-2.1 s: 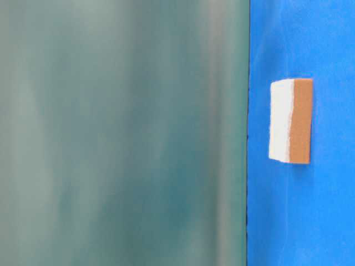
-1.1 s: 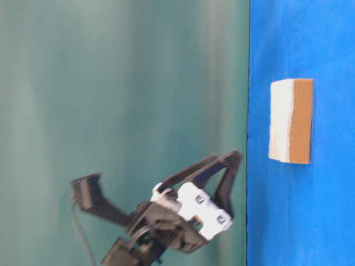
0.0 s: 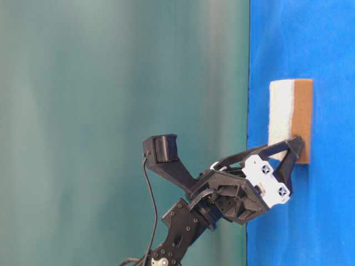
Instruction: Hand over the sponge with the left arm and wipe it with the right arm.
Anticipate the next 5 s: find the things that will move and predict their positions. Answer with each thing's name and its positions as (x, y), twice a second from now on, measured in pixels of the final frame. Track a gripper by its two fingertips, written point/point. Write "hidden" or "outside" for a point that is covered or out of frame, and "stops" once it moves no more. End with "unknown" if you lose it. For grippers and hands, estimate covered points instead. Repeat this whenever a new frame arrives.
orange and white sponge: (291, 121) (263, 119) (220, 120) (226, 120) (224, 119) (224, 119) (224, 119) (242, 123) (243, 125) (237, 122) (243, 113)
left gripper: (302, 140)/(290, 141) (263, 143)/(256, 143) (221, 150)/(216, 149) (228, 158)/(223, 154) (227, 156)/(221, 152) (226, 155)/(221, 152) (226, 155)/(220, 152) (229, 158)/(223, 155) (228, 157)/(221, 153) (216, 168)/(206, 158) (181, 211)/(171, 192)
right gripper: outside outside outside outside (127, 2)/(121, 6) (169, 55)/(165, 62) (196, 90)/(191, 96) (238, 103)/(225, 104) (246, 104)/(233, 105) (240, 98)/(234, 97) (247, 89)/(240, 90)

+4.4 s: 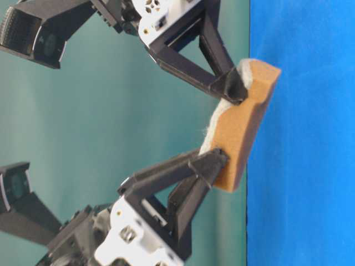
orange and white sponge: (239, 124) (232, 113) (284, 114) (341, 123) (330, 122) (315, 119) (335, 119) (351, 121) (344, 119) (349, 121) (347, 122)
left gripper: (226, 156)/(215, 149) (182, 209)/(173, 191) (176, 216)/(167, 196) (177, 216)/(167, 196) (177, 216)/(167, 196) (178, 217)/(168, 196) stops
right gripper: (242, 101)/(236, 100) (235, 89)/(230, 89) (288, 90)/(279, 91) (342, 98)/(337, 100) (332, 102)/(326, 103) (320, 102)/(313, 102) (340, 95)/(335, 97) (351, 92)/(348, 94) (346, 97)/(339, 100) (352, 97)/(345, 99) (351, 98)/(343, 100)

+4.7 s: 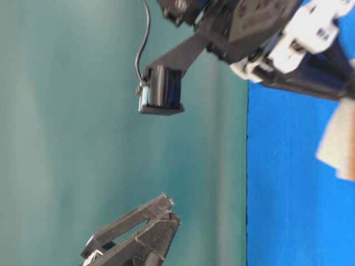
orange and white sponge: (351, 122) (343, 122) (336, 122) (328, 122) (329, 121) stops
right gripper: (354, 97)/(347, 99) (348, 99)/(340, 101) (341, 101)/(333, 102) (334, 103)/(327, 104) (330, 102)/(316, 104) (294, 98)/(267, 101) (230, 73)/(210, 79) (195, 50)/(180, 56) (128, 5)/(122, 11) outside outside

